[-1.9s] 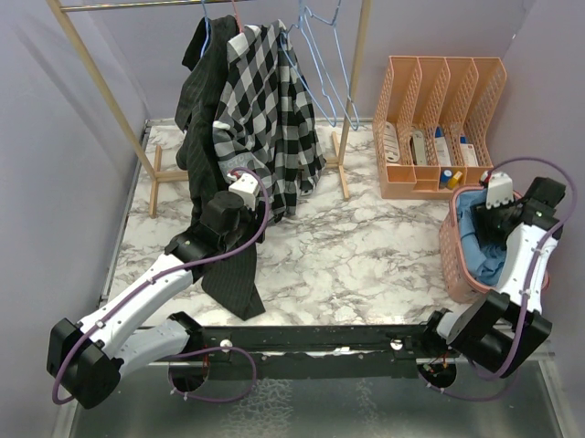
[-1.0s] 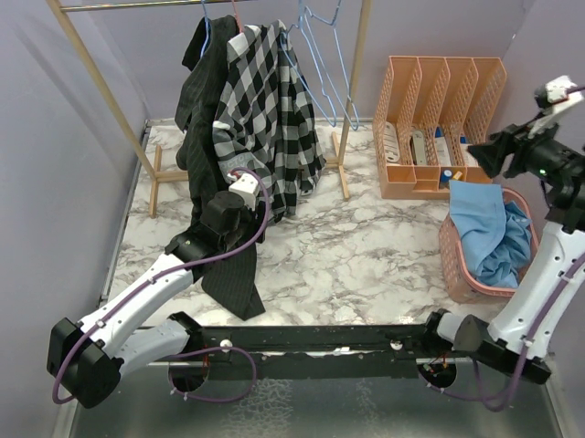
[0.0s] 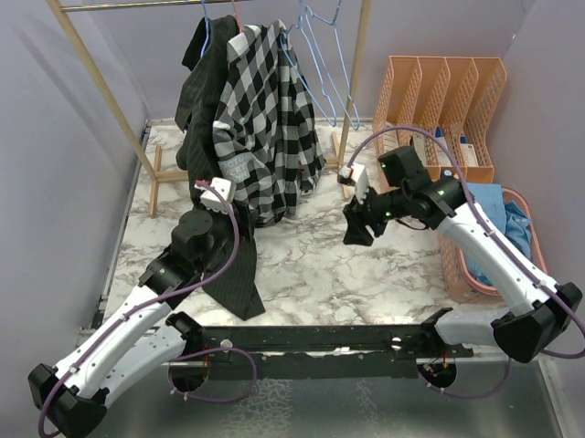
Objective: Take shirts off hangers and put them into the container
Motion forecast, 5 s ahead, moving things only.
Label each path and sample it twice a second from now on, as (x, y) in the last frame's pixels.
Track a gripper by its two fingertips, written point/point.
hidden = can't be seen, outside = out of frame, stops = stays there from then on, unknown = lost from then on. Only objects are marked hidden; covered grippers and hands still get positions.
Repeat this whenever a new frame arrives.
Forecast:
robot's left gripper: (234, 204)/(255, 209) (214, 198)/(236, 201) (208, 199)/(231, 200) (206, 199)/(229, 200) (203, 199)/(226, 200) (198, 199)/(222, 200) (198, 200)/(222, 200) stops
robot's right gripper: (344, 239)/(351, 226) (312, 235)/(316, 220) (272, 216)/(276, 199) (242, 162)/(259, 127) (224, 110)/(242, 84) (203, 130)/(220, 107) (206, 126)/(225, 104) (222, 130)/(241, 112) (293, 96)/(314, 82) (266, 94)/(291, 72) (245, 96)/(267, 76)

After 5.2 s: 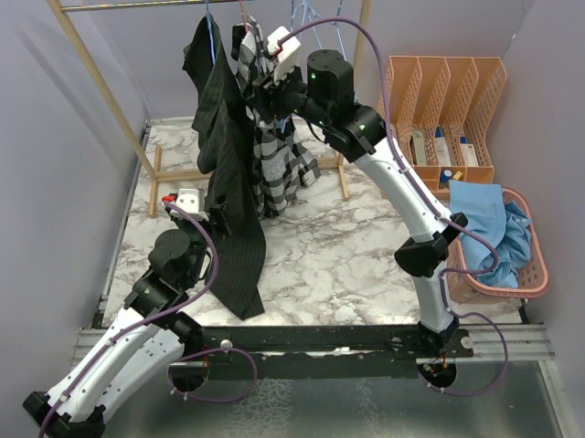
black and white plaid shirt: (272, 135) (273, 133) (273, 130) (273, 121) (279, 116) (294, 113) (349, 164) (358, 212) (356, 230) (356, 234) (365, 226)
pink wire hanger: (250, 54) (251, 53) (252, 52) (253, 48) (257, 42) (276, 40) (312, 87) (331, 161) (324, 190) (322, 200) (327, 183)
robot's left gripper: (203, 200)/(226, 201) (204, 201)/(227, 201) (204, 201)/(227, 201) (204, 201)/(227, 201) (204, 201)/(227, 201) (204, 198)/(231, 200) (222, 132)/(258, 142) (242, 126)/(275, 148) (260, 156)/(286, 181) (276, 175)/(293, 201) (291, 191)/(292, 191)
robot's right gripper: (246, 99)/(261, 86) (256, 100)/(264, 94) (260, 103)/(276, 92) (271, 96)/(271, 96) (280, 69)/(280, 69) (314, 79)/(314, 79) (371, 130)/(371, 130) (396, 200)/(396, 200) (382, 219)/(382, 219) stops

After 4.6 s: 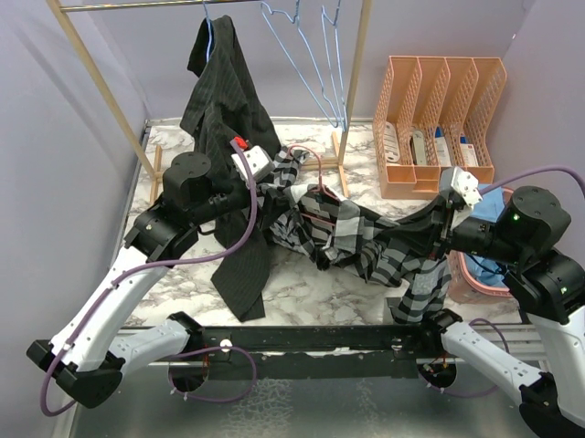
black and white plaid shirt: (356, 235) (367, 223) (345, 200) (333, 189) (329, 198) (316, 212) (324, 221) (340, 229) (326, 246) stops
pink wire hanger: (322, 202) (328, 178) (330, 142) (344, 135) (341, 152) (319, 167) (316, 182) (321, 198) (320, 214) (323, 213) (325, 206)
robot's left gripper: (277, 178)/(294, 202) (291, 189)/(291, 190) (283, 150)/(284, 150) (320, 172)/(321, 172) (313, 174)/(314, 175) (292, 192)/(293, 193) (268, 221)/(269, 222) (262, 231)/(263, 232) (269, 248)/(269, 249) (270, 248)/(270, 249) (273, 234)/(273, 235)
robot's right gripper: (382, 226)/(382, 226) (387, 213)/(387, 213) (422, 159)/(449, 131) (366, 186)/(382, 164) (360, 181)/(374, 167) (372, 162)/(372, 162) (424, 128)/(424, 128) (442, 114)/(442, 114) (406, 148)/(406, 148) (402, 185)/(425, 166) (433, 183)/(457, 165)

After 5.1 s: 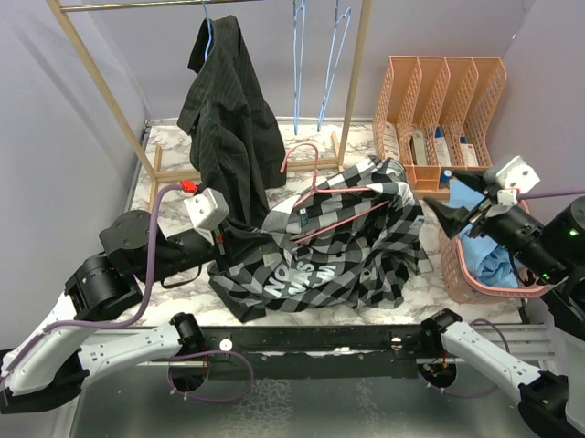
black and white plaid shirt: (326, 245) (325, 238) (322, 231) (319, 228) (316, 235) (310, 263) (306, 281) (308, 283) (308, 284) (307, 282) (304, 275)
pink wire hanger: (324, 204) (322, 199) (319, 195) (316, 194) (315, 197) (323, 203) (333, 208) (338, 217) (342, 222) (347, 213) (356, 185)
robot's left gripper: (271, 234)/(272, 234) (272, 230)/(273, 231) (271, 231)/(272, 232) (273, 233)/(273, 234) (262, 238)/(262, 239) (260, 242)/(260, 243) (283, 237)/(283, 238) (289, 240)/(289, 241) (288, 245)/(289, 246) (288, 228)/(295, 240) (268, 200)/(294, 221)
robot's right gripper: (425, 191)/(448, 169) (383, 233)/(402, 207) (378, 205)/(395, 192) (377, 185)/(395, 175) (406, 161)/(406, 161) (403, 155)/(432, 135) (401, 200)/(421, 169) (377, 223)/(383, 193) (379, 223)/(384, 199) (385, 214)/(385, 214) (408, 193)/(408, 193)

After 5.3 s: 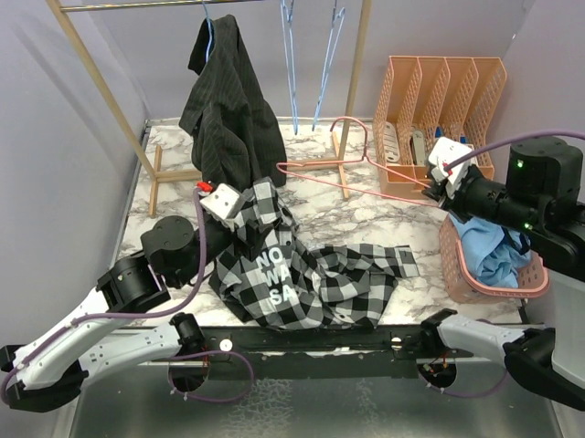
pink wire hanger: (358, 171) (341, 121) (323, 71) (308, 40) (292, 39) (278, 42) (274, 43) (285, 39) (302, 37) (298, 42) (294, 47)
robot's left gripper: (245, 204)/(273, 224) (256, 218)/(256, 218) (251, 217)/(251, 217) (259, 211)/(259, 211) (266, 211)/(266, 211) (273, 215)/(273, 215) (275, 218)/(275, 218) (273, 220)/(273, 220) (270, 221)/(276, 224) (257, 230)/(283, 248) (255, 223)/(281, 239)
robot's right gripper: (422, 186)/(422, 186) (373, 158)/(373, 158) (365, 97)/(365, 97) (342, 72)/(342, 72) (325, 70)/(325, 70) (295, 77)/(295, 77) (295, 72)/(295, 72) (305, 72)/(305, 72) (315, 90)/(331, 81) (361, 176)/(378, 151) (350, 253)/(361, 227)

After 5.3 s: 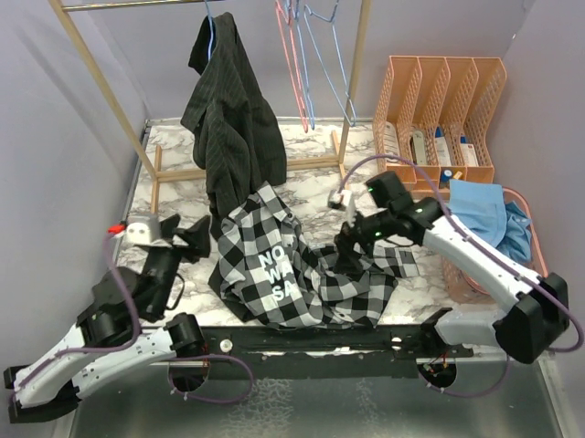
black and white plaid shirt: (297, 268) (298, 268) (298, 268) (297, 268) (307, 259) (352, 226) (352, 235) (350, 241) (346, 244) (346, 245) (401, 165)
robot's left gripper: (182, 214)/(209, 216) (196, 219)/(218, 220) (189, 219)/(212, 220) (194, 219)/(216, 221) stops
robot's right gripper: (333, 269)/(341, 244) (306, 296)/(311, 269) (284, 294)/(288, 268) (283, 296)/(289, 271) (301, 262)/(301, 262) (369, 184)/(369, 184) (360, 238)/(374, 221) (341, 261)/(352, 242) (324, 265)/(336, 247) (330, 251)/(330, 251) (407, 139)/(407, 139)

